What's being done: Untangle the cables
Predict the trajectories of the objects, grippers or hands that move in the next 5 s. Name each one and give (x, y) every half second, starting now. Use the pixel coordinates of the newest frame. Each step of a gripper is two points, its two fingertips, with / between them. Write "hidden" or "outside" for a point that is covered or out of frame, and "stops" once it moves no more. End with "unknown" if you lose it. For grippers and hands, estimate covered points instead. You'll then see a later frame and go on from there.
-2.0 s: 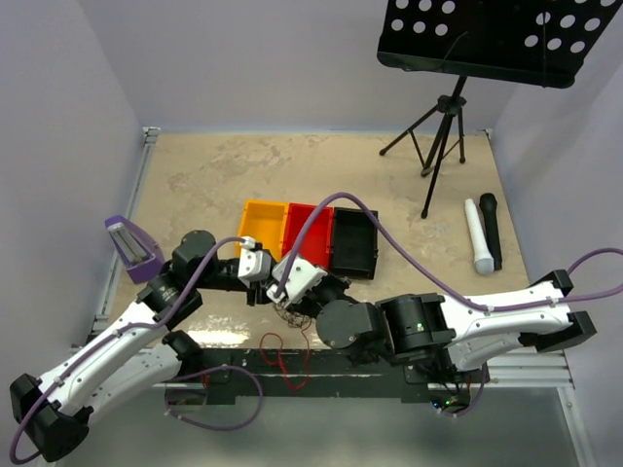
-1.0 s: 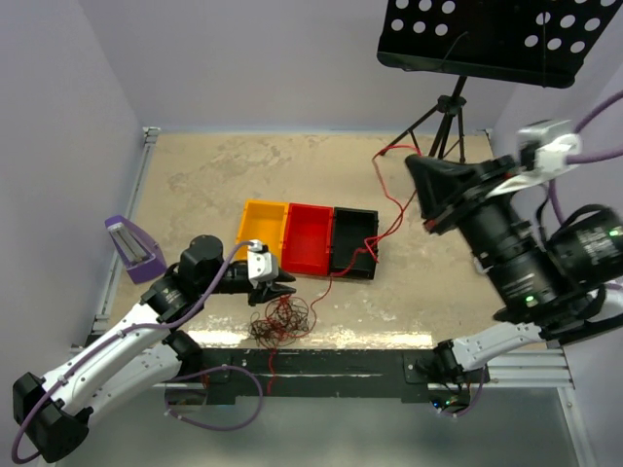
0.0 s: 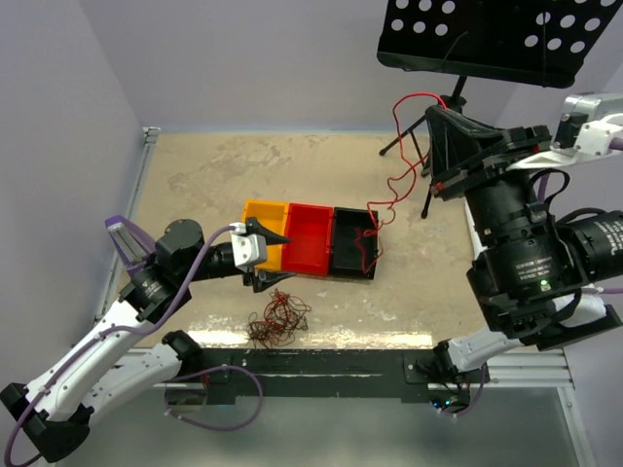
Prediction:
red cable: (394, 185) (350, 166) (332, 117) (313, 105) (306, 112) (300, 127) (304, 155) (329, 176) (329, 182) (314, 194) (307, 215)
robot's left gripper: (290, 241)/(296, 272) (284, 234)/(293, 265) (280, 238)/(289, 268) (278, 240)/(287, 270) stops
robot's right gripper: (436, 101)/(436, 101) (387, 58)/(387, 58) (357, 28)/(357, 28) (332, 18)/(332, 18) (315, 17)/(315, 17) (308, 43)/(308, 43) (312, 90)/(312, 90) (363, 114)/(363, 114) (347, 120)/(347, 120) (326, 121)/(326, 121) (314, 157)/(314, 157)

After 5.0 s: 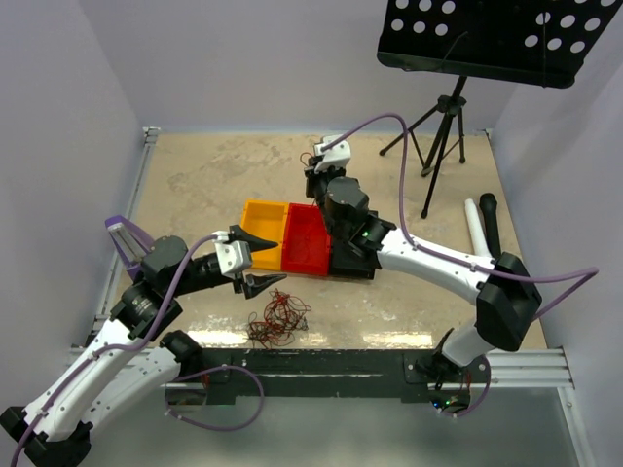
red cable: (307, 217) (302, 227) (301, 233) (306, 234) (307, 238) stops
robot's right gripper: (312, 158)/(312, 158) (307, 192)/(307, 192) (285, 210)/(285, 210) (307, 201)/(307, 201) (304, 207)/(304, 207) (304, 225)/(304, 225) (301, 224)/(306, 223) (297, 203)/(311, 203) (303, 195)/(316, 195) (307, 195)/(316, 195) (311, 200)/(315, 200)

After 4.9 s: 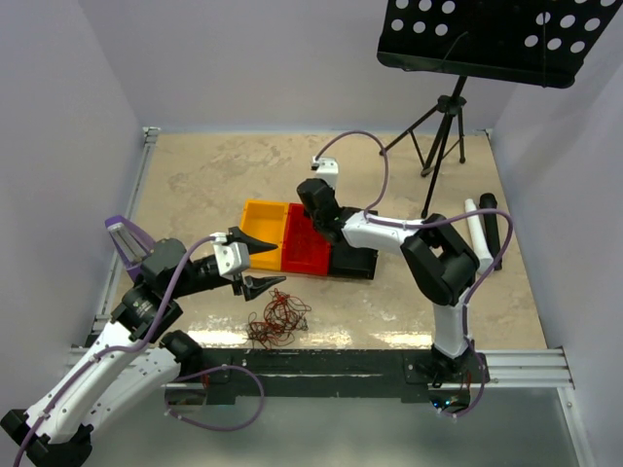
black cable: (278, 320) (278, 320) (278, 320) (278, 320) (278, 320) (278, 320) (277, 322) (277, 321) (294, 312) (300, 306) (289, 296)
tangle of red and black cables: (279, 319) (279, 319) (279, 319) (279, 319) (279, 319) (279, 319) (277, 322) (277, 321) (295, 314) (304, 312) (295, 306)
robot's left gripper: (277, 246)/(286, 275) (277, 246)/(285, 276) (276, 247)/(285, 276) (276, 247)/(285, 277) (263, 235)/(282, 271) (252, 233)/(278, 260) (248, 231)/(276, 253) (244, 228)/(273, 247) (251, 234)/(277, 258) (281, 260)/(288, 298) (290, 269)/(292, 307)
robot's right gripper: (310, 200)/(315, 200) (311, 202)/(314, 202) (306, 208)/(309, 208) (300, 221)/(304, 221) (291, 254)/(303, 249) (281, 287)/(293, 275) (266, 301)/(278, 285) (274, 289)/(275, 288) (293, 267)/(293, 267) (295, 269)/(295, 269) (281, 245)/(281, 245)

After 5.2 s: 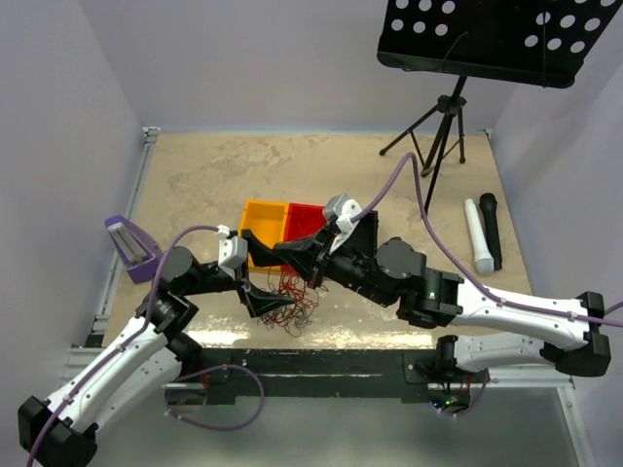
black cable: (284, 292) (272, 288) (270, 268) (301, 214) (314, 199) (320, 208) (337, 205) (350, 205) (357, 194) (361, 198) (360, 218)
tangle of red and black cables: (291, 302) (275, 305) (278, 302) (300, 309) (309, 311) stops
robot's left gripper: (291, 261)/(295, 298) (294, 267)/(295, 287) (293, 273)/(294, 285) (292, 281)/(292, 289) (290, 273)/(292, 295) (289, 269)/(292, 292) stops
robot's right gripper: (274, 247)/(274, 247) (260, 236)/(260, 236) (264, 212)/(264, 212) (320, 155)/(320, 155) (327, 145)/(327, 145) (329, 159)/(329, 159) (347, 166)/(347, 166) (359, 166)/(359, 166) (369, 146)/(369, 146) (360, 154)/(360, 154) (360, 175)/(360, 175)

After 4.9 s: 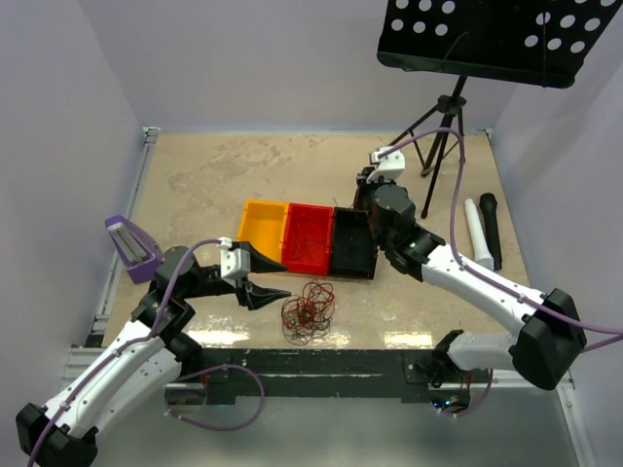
red cable: (307, 240) (307, 240) (307, 240) (307, 240) (307, 240) (307, 240) (307, 240) (307, 240) (314, 238) stops
black cable: (360, 216) (357, 228) (354, 238) (353, 241) hidden (351, 244) (351, 244) (351, 244) (359, 239) (366, 233) (364, 234)
yellow bin: (262, 234) (262, 234) (262, 234) (262, 234) (262, 234) (262, 234) (262, 234) (262, 234) (270, 235) stops
red bin: (308, 238) (308, 238) (308, 238) (308, 238) (308, 238) (308, 238) (308, 238) (308, 238) (316, 236) (324, 233) (321, 234)
black bin: (353, 243) (353, 243) (353, 243) (353, 243) (353, 243) (353, 243) (353, 243) (353, 243) (362, 237) (369, 232) (367, 232)
robot's right gripper: (360, 174)/(360, 174) (352, 196)/(352, 196) (363, 205)/(363, 205) (362, 206)/(362, 206) (352, 220)/(352, 220) (345, 221)/(349, 221) (346, 208)/(355, 209) (365, 223)/(378, 224) (374, 225)/(384, 226) (383, 209)/(388, 209) (380, 202)/(392, 203)

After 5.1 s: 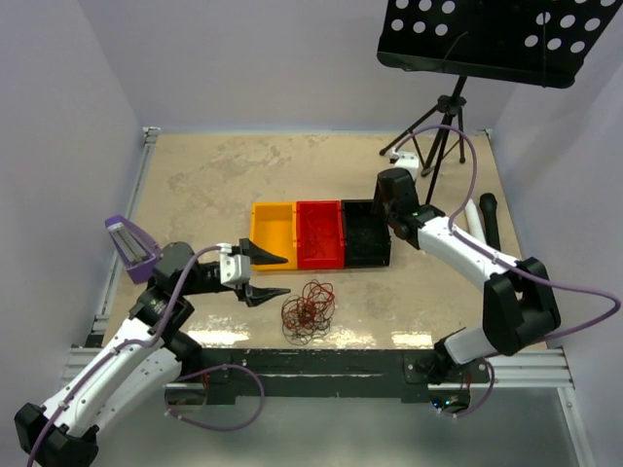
tangle of red and black cables: (309, 311) (309, 311) (307, 316) (307, 316) (307, 316) (305, 317) (310, 310) (311, 298) (298, 293) (290, 296) (291, 298)
robot's left gripper: (287, 261)/(290, 288) (273, 243)/(283, 263) (276, 250)/(283, 269) (277, 255)/(283, 274) (278, 259)/(283, 277) (278, 260)/(283, 278) (280, 260)/(285, 279) (284, 257)/(289, 293) (293, 258)/(293, 291) (294, 269)/(295, 276) (293, 275)/(294, 281)
robot's right gripper: (379, 200)/(392, 201) (298, 277)/(310, 271) (288, 311)/(296, 305) (296, 308)/(296, 308) (299, 305)/(308, 300) (299, 299)/(299, 299) (308, 277)/(308, 277) (314, 226)/(314, 226) (287, 226)/(287, 226) (270, 196)/(270, 196) (296, 162)/(296, 162)

